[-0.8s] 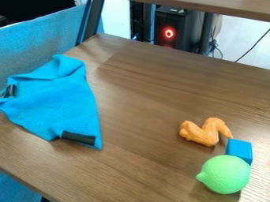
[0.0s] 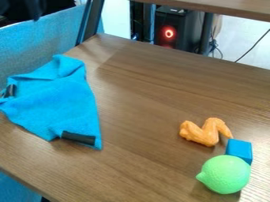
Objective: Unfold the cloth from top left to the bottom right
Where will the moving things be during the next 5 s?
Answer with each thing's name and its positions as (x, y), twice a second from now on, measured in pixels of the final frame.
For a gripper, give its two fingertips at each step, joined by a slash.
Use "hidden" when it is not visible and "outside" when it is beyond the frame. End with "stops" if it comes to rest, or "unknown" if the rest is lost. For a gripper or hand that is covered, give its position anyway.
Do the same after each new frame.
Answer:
blue cloth: (57, 103) (57, 103) (57, 103) (57, 103) (57, 103) (57, 103) (58, 103) (59, 102) (60, 100) (61, 98) (65, 93)
black robot gripper: (36, 20)/(2, 15) (24, 50)/(1, 49) (17, 75)/(0, 78) (18, 86)/(0, 90) (17, 94)/(0, 98) (14, 98)/(0, 100) (13, 98)/(3, 99) (29, 88)/(21, 88) (57, 71)/(49, 71) (86, 54)/(77, 54) (104, 42)/(95, 42)

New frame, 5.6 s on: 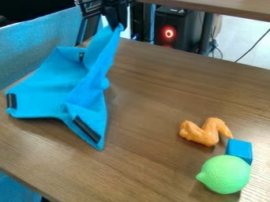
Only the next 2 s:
blue cloth: (71, 86) (80, 90) (88, 94) (92, 96) (91, 98)
black robot gripper: (123, 30)/(114, 31) (138, 34)/(130, 36) (152, 39)/(145, 41) (160, 48)/(149, 53) (165, 61)/(145, 70)

